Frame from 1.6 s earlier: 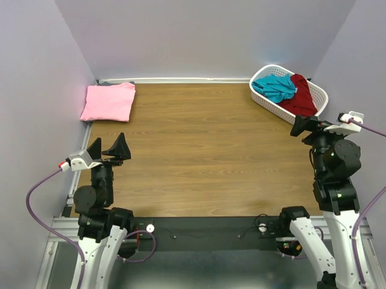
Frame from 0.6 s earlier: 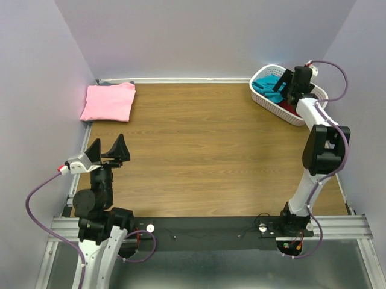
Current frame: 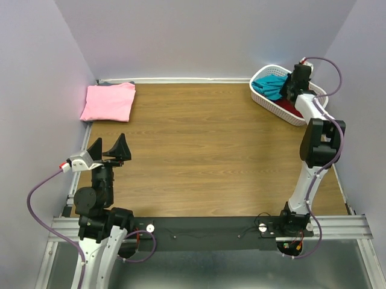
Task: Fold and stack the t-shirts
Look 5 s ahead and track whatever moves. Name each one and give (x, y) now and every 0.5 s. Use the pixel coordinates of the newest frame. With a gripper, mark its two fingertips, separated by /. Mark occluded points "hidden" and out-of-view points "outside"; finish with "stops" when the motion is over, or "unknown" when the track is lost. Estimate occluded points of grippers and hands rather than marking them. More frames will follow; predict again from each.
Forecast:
teal t-shirt: (274, 87) (248, 111) (224, 132) (213, 141) (213, 141) (213, 140) (208, 140) (200, 140) (196, 139) stops
robot's left gripper: (102, 137)/(122, 133) (103, 137)/(123, 133) (112, 133)/(132, 132) (148, 138)/(164, 138) (181, 152)/(196, 151) (183, 153)/(189, 151) (157, 122)/(168, 118) (159, 138)/(174, 134) (164, 157)/(170, 156) (156, 149)/(162, 148) (156, 149)/(161, 147)
robot's right gripper: (283, 90)/(283, 90) (252, 54)/(252, 54) (184, 148)/(196, 141) (220, 152)/(232, 149) (228, 167)/(239, 164) (224, 178)/(225, 177) (177, 172)/(182, 169) (215, 151)/(229, 149) (240, 143)/(252, 145) (255, 138)/(265, 142) (259, 141)/(268, 143)

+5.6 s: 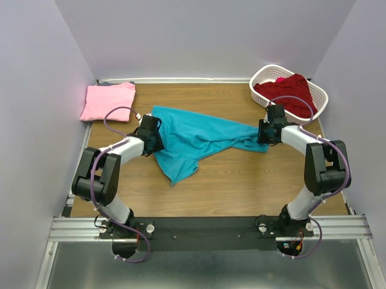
teal t-shirt: (195, 138) (204, 137) (212, 136) (211, 136) (211, 136) (211, 136) (207, 121) (208, 108) (276, 147) (294, 163) (274, 162)
robot's left gripper: (155, 149)/(161, 147) (151, 146)/(156, 144) (147, 136)/(155, 133) (168, 159)/(182, 156) (181, 162)/(189, 159) (180, 161)/(186, 159) (173, 152)/(173, 152) (113, 71)/(113, 71) (19, 93)/(19, 93) (151, 110)/(157, 108) (157, 126)/(172, 122)
robot's right gripper: (258, 141)/(263, 141) (267, 132)/(267, 132) (278, 126)/(278, 126) (269, 144)/(269, 144) (268, 144)/(268, 144) (268, 144)/(268, 144) (272, 139)/(272, 139) (309, 87)/(309, 87) (360, 88)/(360, 88) (292, 104)/(292, 104) (227, 133)/(227, 133)

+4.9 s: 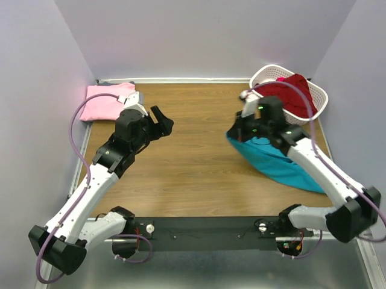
teal t-shirt: (280, 163) (228, 155) (175, 136) (183, 156) (186, 156) (186, 154) (187, 153) (185, 152) (185, 152) (188, 151) (192, 148)
robot's left gripper: (157, 126)/(172, 122) (149, 139)/(164, 134) (141, 134)/(156, 128) (143, 149)/(157, 141) (139, 164)/(149, 156) (142, 173)/(150, 165) (140, 146)/(140, 146) (139, 130)/(155, 124) (122, 153)/(134, 145) (135, 147)/(145, 141) (148, 146)/(157, 142)
robot's right gripper: (227, 133)/(227, 133) (174, 112)/(174, 112) (212, 87)/(212, 87) (247, 150)/(247, 150) (251, 144)/(251, 144) (246, 133)/(246, 133) (248, 131)/(248, 131) (245, 132)/(245, 132) (243, 134)/(243, 134) (255, 132)/(255, 132) (251, 126)/(251, 126)

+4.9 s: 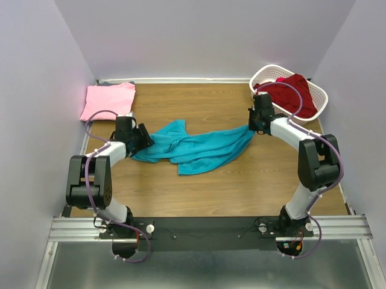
teal t-shirt: (192, 148) (191, 149) (191, 149) (191, 149) (191, 149) (191, 149) (191, 149) (190, 148) (184, 142) (180, 111) (172, 104)
robot's left gripper: (144, 146)/(154, 142) (146, 153)/(157, 147) (143, 154)/(153, 148) (144, 158)/(152, 154) (147, 155)/(150, 154) (148, 156)/(151, 153) (145, 159)/(149, 156) (147, 155)/(147, 155) (134, 117)/(134, 117) (93, 48)/(93, 48) (27, 72)/(27, 72)
robot's right gripper: (252, 126)/(252, 126) (249, 127)/(249, 127) (249, 128)/(249, 128) (248, 129)/(248, 129) (248, 129)/(248, 129) (248, 129)/(248, 129) (248, 129)/(248, 129) (247, 129)/(247, 129) (248, 119)/(248, 119) (265, 69)/(265, 69) (295, 71)/(295, 71)

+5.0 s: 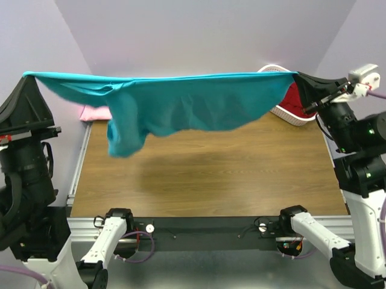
teal t-shirt: (172, 104) (178, 154) (194, 169) (196, 169) (197, 169) (198, 169) (200, 172) (201, 176) (202, 178) stops
robot's left gripper: (27, 72)/(27, 72) (104, 64)/(104, 64) (145, 107)/(145, 107) (146, 100)/(146, 100) (147, 108)/(147, 108) (147, 120)/(147, 120) (146, 137)/(146, 137) (152, 156)/(152, 156) (154, 164)/(154, 164) (152, 157)/(152, 157) (152, 165)/(153, 165)
robot's right gripper: (295, 71)/(295, 71) (267, 85)/(267, 85) (251, 122)/(251, 122) (253, 117)/(253, 117) (260, 113)/(260, 113) (264, 122)/(264, 122) (266, 129)/(266, 129) (265, 140)/(265, 140) (265, 143)/(265, 143) (266, 144)/(266, 144) (264, 150)/(266, 151)

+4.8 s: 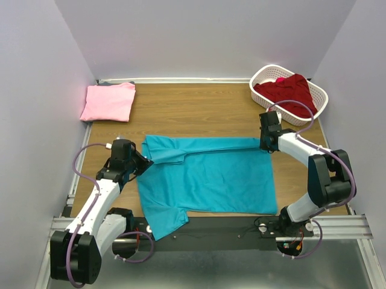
teal t-shirt: (202, 179) (202, 179) (202, 179) (202, 179) (202, 178) (202, 173) (202, 169) stops
robot's left gripper: (152, 162)/(152, 162) (145, 170)/(155, 158) (137, 146)/(151, 138) (143, 142)/(152, 137) (145, 143)/(153, 139) (147, 140)/(148, 140) (143, 133)/(149, 130) (143, 124)/(158, 118) (162, 143)/(176, 139) (159, 144)/(173, 141) (155, 146)/(170, 141)
robot's right gripper: (267, 147)/(267, 147) (257, 150)/(269, 152) (260, 135)/(272, 139) (269, 137)/(274, 140) (264, 141)/(268, 143) (267, 142)/(267, 142) (268, 135)/(270, 136) (269, 126)/(274, 129) (263, 136)/(266, 139) (262, 149)/(263, 150) (264, 142)/(267, 143)

